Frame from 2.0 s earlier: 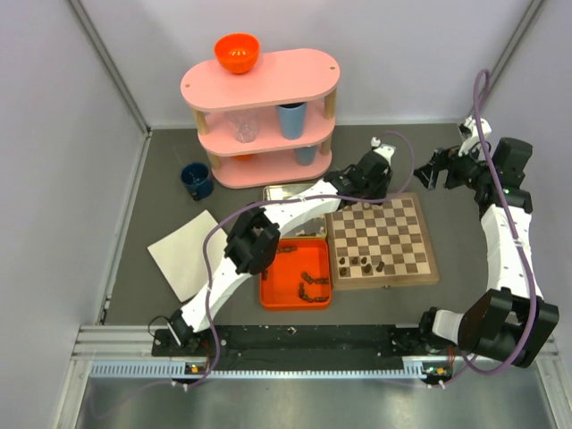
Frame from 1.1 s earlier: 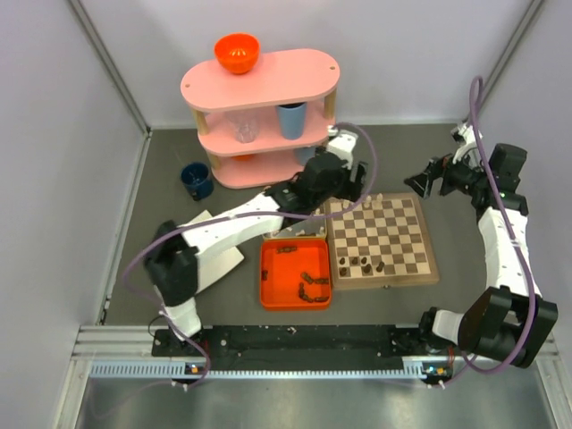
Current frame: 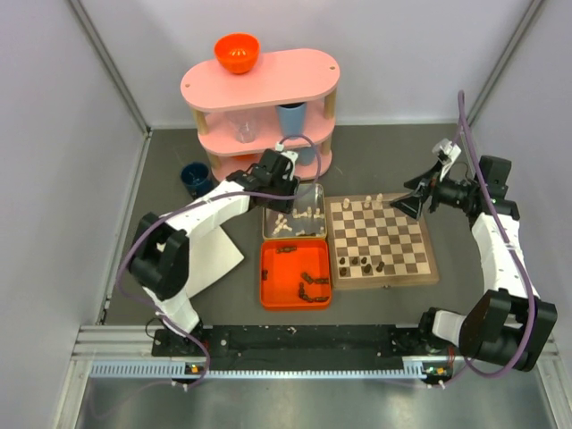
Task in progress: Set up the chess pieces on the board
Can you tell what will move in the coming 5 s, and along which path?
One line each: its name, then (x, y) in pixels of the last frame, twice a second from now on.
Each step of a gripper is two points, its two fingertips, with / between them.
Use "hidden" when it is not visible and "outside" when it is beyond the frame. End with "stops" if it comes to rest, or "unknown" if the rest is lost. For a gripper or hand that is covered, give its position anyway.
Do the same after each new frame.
white chess piece: (280, 220) (280, 220) (278, 220) (278, 220) (278, 220) hidden hidden hidden (307, 200) (323, 206) (326, 207)
robot's left gripper: (277, 204)/(291, 208) (274, 214)/(284, 218) (276, 213)/(284, 216) (276, 213)/(282, 215) (276, 217)/(282, 219) (278, 216)/(282, 217) (283, 205)/(287, 205) (291, 205)/(295, 205) (307, 198)/(309, 197) (322, 200)/(324, 198) (325, 202)/(327, 200)
robot's right gripper: (389, 202)/(404, 184) (390, 203)/(404, 185) (390, 203)/(405, 185) (390, 204)/(404, 186) (390, 204)/(404, 187) (390, 204)/(404, 186) (386, 206)/(400, 187) (372, 212)/(382, 192) (332, 218)/(340, 204) (322, 209)/(329, 203) (324, 208)/(326, 206)

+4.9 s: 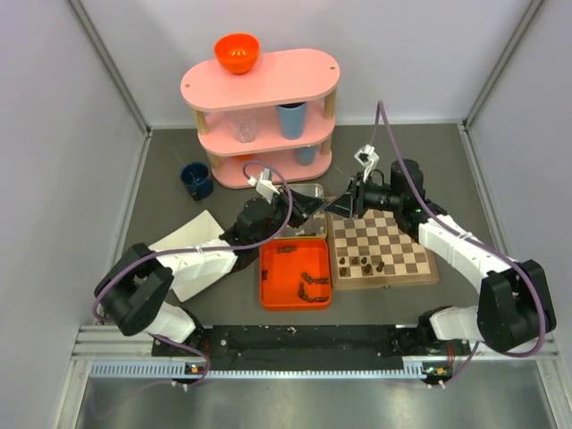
white chess piece: (325, 206) (326, 207) (332, 221) (333, 231) (334, 238) (334, 239) (330, 239) (328, 228) (327, 216) stops
robot's left gripper: (324, 202)/(326, 200) (324, 204)/(328, 201) (307, 201)/(315, 198) (322, 236)/(328, 236) (329, 236)/(334, 237) (332, 238)/(334, 238) (328, 238)/(329, 238) (325, 224)/(326, 225) (324, 214)/(325, 215) stops
robot's right gripper: (323, 208)/(327, 205) (325, 208)/(326, 208) (333, 223)/(333, 221) (335, 236)/(335, 234) (335, 242)/(335, 240) (335, 243)/(335, 241) (336, 244)/(335, 226) (332, 222)/(331, 214) (328, 213)/(327, 212) stops

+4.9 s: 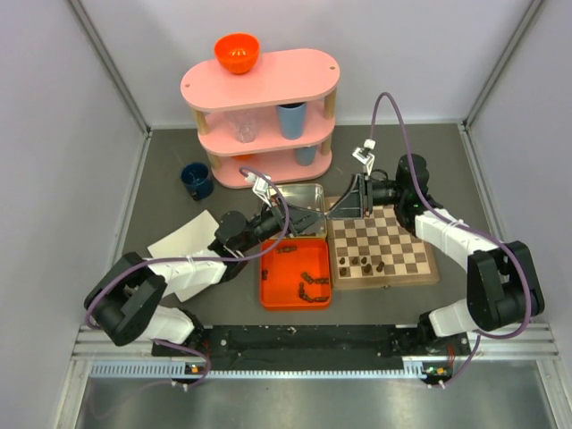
white chess piece: (325, 214) (325, 214) (324, 209) (332, 198) hidden hidden hidden hidden hidden (337, 205) (337, 205)
robot's left gripper: (323, 214)/(324, 214) (323, 214)/(324, 214) (268, 204)/(289, 207) (217, 212)/(248, 220) (210, 216)/(241, 226) (209, 216)/(240, 226) (209, 216)/(240, 226) (209, 216)/(240, 226) (209, 216)/(241, 226) (209, 216)/(241, 226) (215, 218)/(247, 228)
robot's right gripper: (326, 215)/(325, 214) (326, 215)/(325, 214) (328, 208)/(328, 207) (337, 199)/(338, 198) (337, 201)/(338, 199) (336, 206)/(337, 204) (337, 206)/(338, 205) (337, 206)/(338, 204) (336, 207)/(338, 203) (334, 205)/(337, 201) (337, 194)/(341, 189)

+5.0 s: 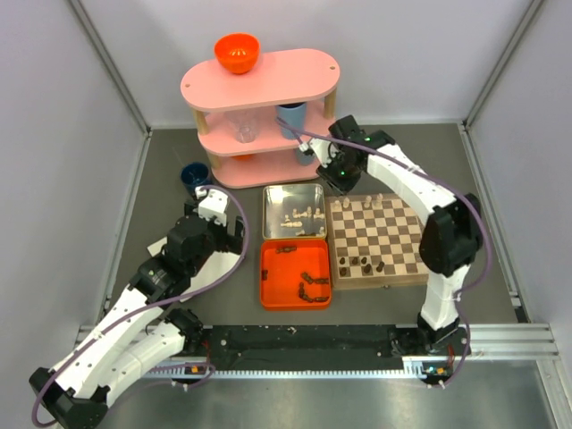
white chess piece: (300, 215) (300, 215) (300, 215) hidden (300, 215) (300, 215) (300, 215) (300, 215) (299, 216) (304, 221) (313, 229)
robot's left gripper: (213, 217)/(244, 228) (259, 226)/(285, 230) (278, 216)/(299, 215) (290, 216)/(308, 217) (296, 207)/(302, 210) (295, 213)/(301, 217) (295, 213)/(303, 218) (295, 214)/(303, 219) (295, 216)/(301, 220) stops
robot's right gripper: (336, 194)/(340, 190) (356, 198)/(361, 191) (360, 204)/(364, 198) (357, 206)/(361, 200) (358, 208)/(361, 202) (358, 208)/(362, 202) (359, 208)/(362, 202) (359, 209)/(363, 202) (359, 209)/(363, 203) (359, 210)/(363, 203) (351, 220)/(353, 210)

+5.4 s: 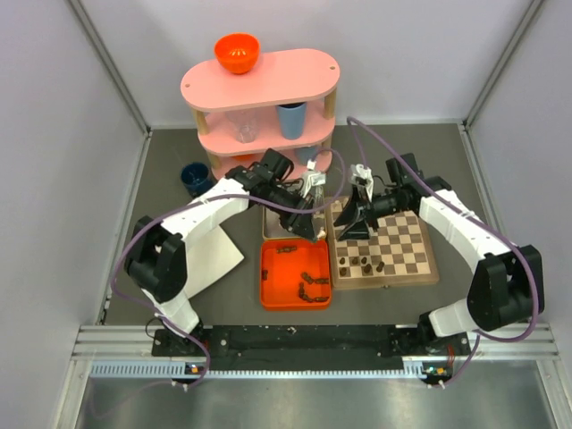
white chess piece: (321, 235) (332, 252) (331, 249) (332, 248) (334, 248) (330, 249) (333, 241) (336, 233) stops
robot's left gripper: (315, 240)/(316, 241) (327, 258)/(328, 259) (325, 253)/(326, 254) (325, 252)/(326, 252) (329, 249)/(329, 250) (325, 242)/(329, 246) (316, 224)/(324, 245) (332, 211)/(337, 241) (335, 222)/(337, 242) (337, 231)/(337, 237) (336, 235)/(336, 235)
robot's right gripper: (336, 238)/(334, 225) (335, 247)/(332, 235) (337, 254)/(333, 242) (336, 255)/(331, 244) (333, 252)/(331, 246) (332, 250)/(331, 247) (341, 233)/(340, 231) stops

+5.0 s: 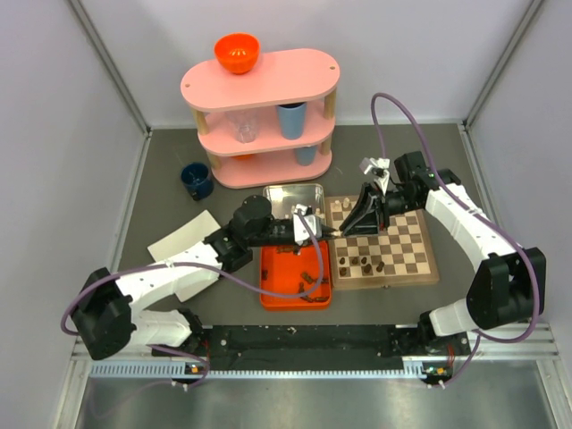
robot's left gripper: (336, 235)/(336, 235) (328, 240)/(328, 240) (328, 242)/(328, 242) (325, 242)/(325, 242) (327, 241)/(327, 241) (314, 229)/(322, 244) (322, 218)/(329, 232) (327, 226)/(333, 237) (332, 232)/(333, 234) (331, 226)/(331, 226) (349, 198)/(349, 198)
robot's right gripper: (342, 233)/(340, 229) (343, 236)/(339, 227) (336, 243)/(334, 237) (336, 245)/(333, 237) (334, 243)/(333, 241) (332, 243)/(332, 241) (332, 241)/(331, 239) (334, 238)/(333, 237) (334, 238)/(333, 236) (341, 234)/(339, 217) (394, 183)/(417, 175)

